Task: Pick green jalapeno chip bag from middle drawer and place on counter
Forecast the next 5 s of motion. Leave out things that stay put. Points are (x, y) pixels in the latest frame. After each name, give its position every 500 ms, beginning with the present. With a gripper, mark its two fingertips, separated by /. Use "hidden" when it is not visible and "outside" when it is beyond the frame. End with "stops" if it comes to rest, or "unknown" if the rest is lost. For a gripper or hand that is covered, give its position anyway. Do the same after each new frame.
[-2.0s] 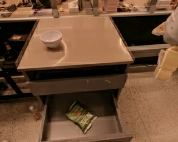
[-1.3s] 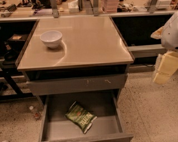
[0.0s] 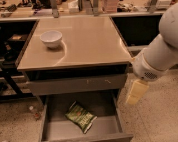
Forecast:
robot gripper: (128, 106)/(130, 62) (111, 116)/(116, 76) (105, 120)/(110, 82) (98, 122)/(105, 88) (86, 125)/(94, 96) (83, 129)/(92, 100) (78, 133)/(86, 106) (77, 134)/(85, 107) (75, 135)/(84, 110) (74, 133)/(84, 110) (74, 132)/(85, 109)

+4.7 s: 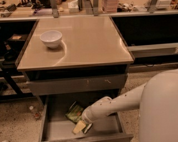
green jalapeno chip bag: (81, 117) (81, 117) (81, 117) (80, 117) (79, 117) (77, 117) (77, 117) (78, 116) (78, 114) (83, 112) (89, 111)
robot gripper: (74, 133)/(85, 110) (74, 131)/(85, 109) (74, 131)/(84, 110) (75, 130)/(84, 111) (76, 125)/(82, 114) (77, 122)/(80, 118) (77, 123)/(80, 118) (78, 122)/(80, 117) (79, 118)/(81, 115) (85, 117)/(87, 113) (91, 115)/(93, 112)

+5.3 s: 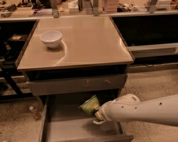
green jalapeno chip bag: (93, 110) (94, 107) (95, 106) (101, 100) (103, 98) (106, 90) (111, 77) (112, 72) (113, 67) (111, 55) (108, 43)
robot gripper: (95, 114)/(98, 111) (96, 111)/(98, 108) (97, 110)/(99, 107) (104, 106)/(106, 102) (106, 104)/(108, 100) (109, 96)/(111, 92) (114, 83)/(117, 79) (115, 78)/(117, 74) (116, 73)/(118, 69) (114, 61)/(116, 56) (112, 49)/(114, 44)

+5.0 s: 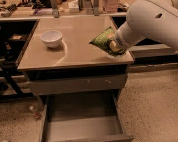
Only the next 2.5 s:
green jalapeno chip bag: (108, 43) (101, 40) (92, 43) (86, 46) (86, 48) (87, 50)
robot gripper: (112, 49)/(114, 44) (104, 45)/(106, 40) (95, 47)/(97, 42) (88, 49)/(91, 44) (87, 51)/(92, 43) (86, 52)/(93, 42)

